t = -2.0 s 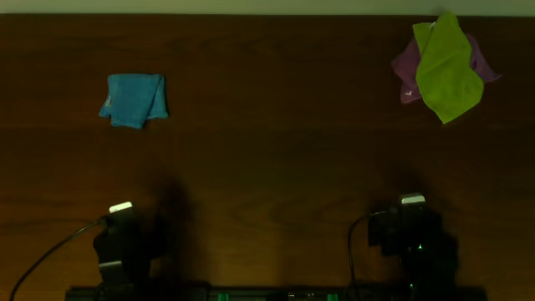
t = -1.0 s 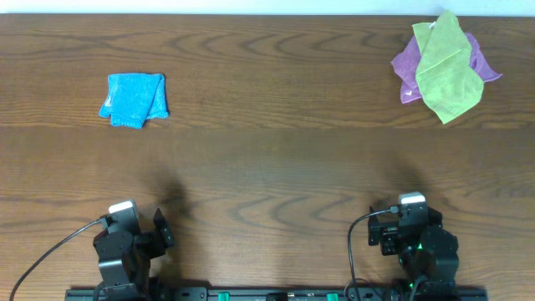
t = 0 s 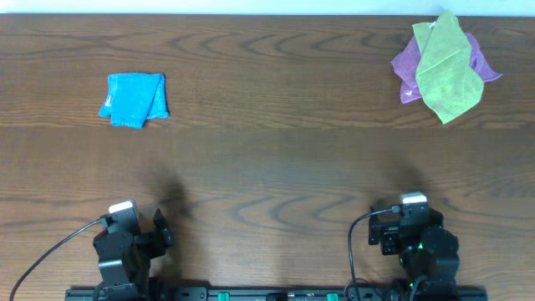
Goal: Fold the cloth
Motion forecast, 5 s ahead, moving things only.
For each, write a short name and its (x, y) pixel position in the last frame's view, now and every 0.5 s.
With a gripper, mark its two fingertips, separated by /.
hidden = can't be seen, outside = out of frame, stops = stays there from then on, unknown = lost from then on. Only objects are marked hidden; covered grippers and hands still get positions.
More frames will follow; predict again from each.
light green cloth: (447, 69) (447, 69) (447, 69) (447, 69) (447, 69) (447, 69) (442, 73) (434, 78) (426, 84) (386, 99) (346, 114)
robot's right gripper: (372, 208)/(416, 204) (396, 180)/(443, 186) (424, 109)/(470, 122) (457, 81)/(496, 102) (452, 73)/(488, 93) (442, 69)/(472, 89) (440, 80)/(458, 92) (449, 91)/(449, 91) (416, 88)/(416, 88) (347, 80)/(347, 80) (337, 102)/(337, 102)

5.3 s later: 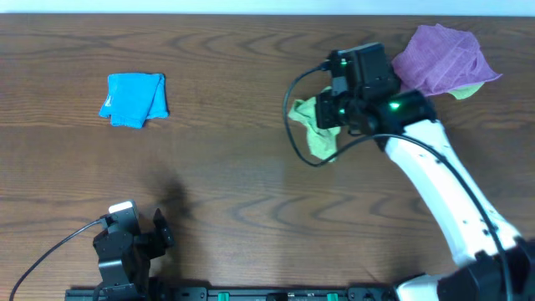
light green cloth: (322, 124) (288, 126) (288, 126) (288, 126) (288, 126) (291, 123) (298, 113) (305, 103) (308, 100) stops
robot's right gripper: (319, 105)/(319, 105) (234, 147)/(263, 130) (286, 131)/(324, 120) (318, 111)/(348, 112) (324, 95)/(344, 102) (333, 87)/(334, 87) (337, 58)/(337, 58) (334, 42)/(368, 40) (344, 84)/(374, 90) (340, 96)/(360, 101) (348, 103)/(348, 103)

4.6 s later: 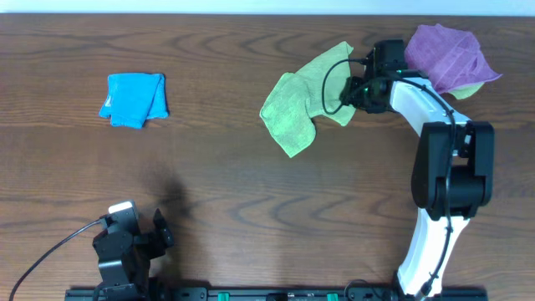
light green cloth: (308, 100) (310, 102) (316, 111) (324, 123) (333, 136) stops
robot's left gripper: (116, 226)/(157, 213) (116, 226)/(157, 213) (116, 226)/(157, 213) (116, 226)/(157, 213) (116, 226)/(157, 213) (116, 226)/(157, 213) (125, 216)/(164, 204) (138, 158)/(177, 145) (227, 126)/(254, 112) (269, 151)/(297, 137) (278, 160)/(306, 145)
robot's right gripper: (342, 96)/(357, 101) (349, 107)/(349, 107) (361, 133)/(361, 133) (379, 157)/(379, 157) (372, 138)/(398, 141) (323, 143)/(342, 137) (309, 135)/(329, 123) (333, 124)/(357, 114) (334, 123)/(358, 114) (337, 121)/(362, 113) (346, 117)/(371, 109)

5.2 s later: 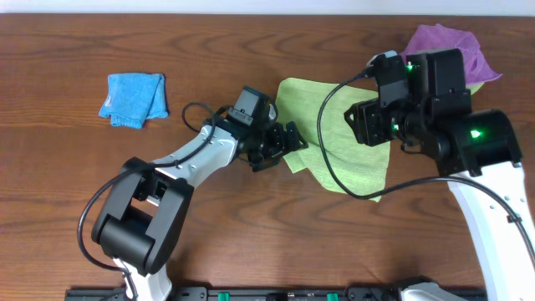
light green cloth: (333, 136) (333, 136) (333, 136) (333, 136) (333, 136) (333, 136) (329, 139) (323, 144) (317, 150) (315, 152) (313, 153)
robot's left gripper: (279, 161)/(307, 146) (280, 162)/(310, 147) (278, 159)/(309, 144) (282, 159)/(308, 145) (294, 160)/(308, 154) (297, 161)/(298, 161) (268, 174)/(268, 174) (263, 185)/(263, 185) (256, 195)/(257, 195) (254, 197)/(254, 197) (250, 198)/(251, 197)
robot's right gripper: (346, 116)/(371, 108) (346, 115)/(371, 108) (346, 115)/(371, 107) (346, 113)/(371, 106) (346, 112)/(370, 104) (347, 112)/(370, 105) (362, 132)/(387, 127) (369, 176)/(390, 176) (360, 207)/(379, 213) (358, 211)/(377, 220) (363, 209)/(381, 219)

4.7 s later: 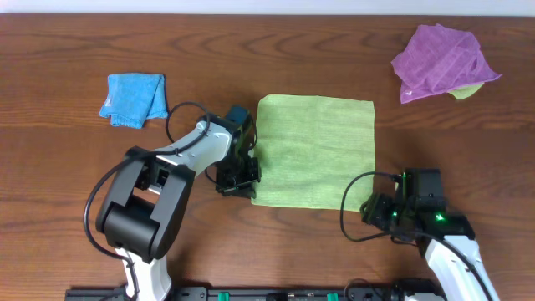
light green cloth: (314, 152) (313, 154) (313, 154) (313, 155) (311, 163) (313, 161) (316, 156) (318, 151) (318, 146) (317, 141) (317, 138)
robot's left gripper: (252, 197)/(253, 196) (250, 198)/(251, 198) (250, 198)/(250, 198) (250, 198)/(250, 198) (249, 204)/(250, 204) (248, 207)/(249, 207) (261, 186)/(262, 185) (271, 159)/(271, 158) (267, 124)/(268, 124) (269, 111)/(269, 111) (271, 107)/(271, 107)
robot's right gripper: (362, 207)/(382, 217) (363, 206)/(379, 217) (361, 195)/(374, 204) (362, 196)/(362, 196) (360, 207)/(360, 207) (362, 211)/(362, 211) (368, 184)/(368, 184) (371, 170)/(371, 170) (374, 156)/(374, 156) (374, 148)/(374, 148) (375, 143)/(375, 143)

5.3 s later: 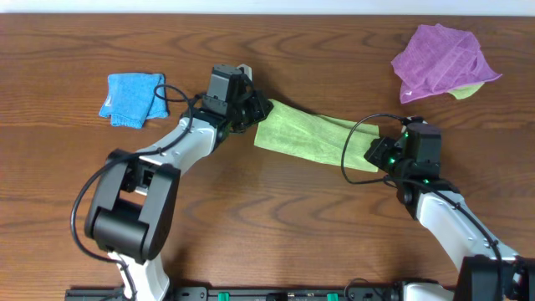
robot's left gripper: (271, 105)/(271, 105) (271, 109)/(271, 109) (257, 114)/(282, 101) (248, 116)/(272, 101) (266, 107)/(266, 107) (272, 115)/(272, 115) (270, 123)/(270, 122) (267, 126)/(268, 126) (266, 129)/(267, 128) (264, 133)/(265, 132) (262, 139)/(263, 138)
robot's right gripper: (374, 142)/(374, 142) (374, 143)/(374, 143) (363, 135)/(383, 146) (362, 144)/(385, 157) (365, 161)/(387, 177) (360, 163)/(381, 183) (357, 161)/(377, 182) (354, 157)/(373, 177) (354, 150)/(371, 168) (358, 146)/(369, 158) (366, 151)/(366, 151)

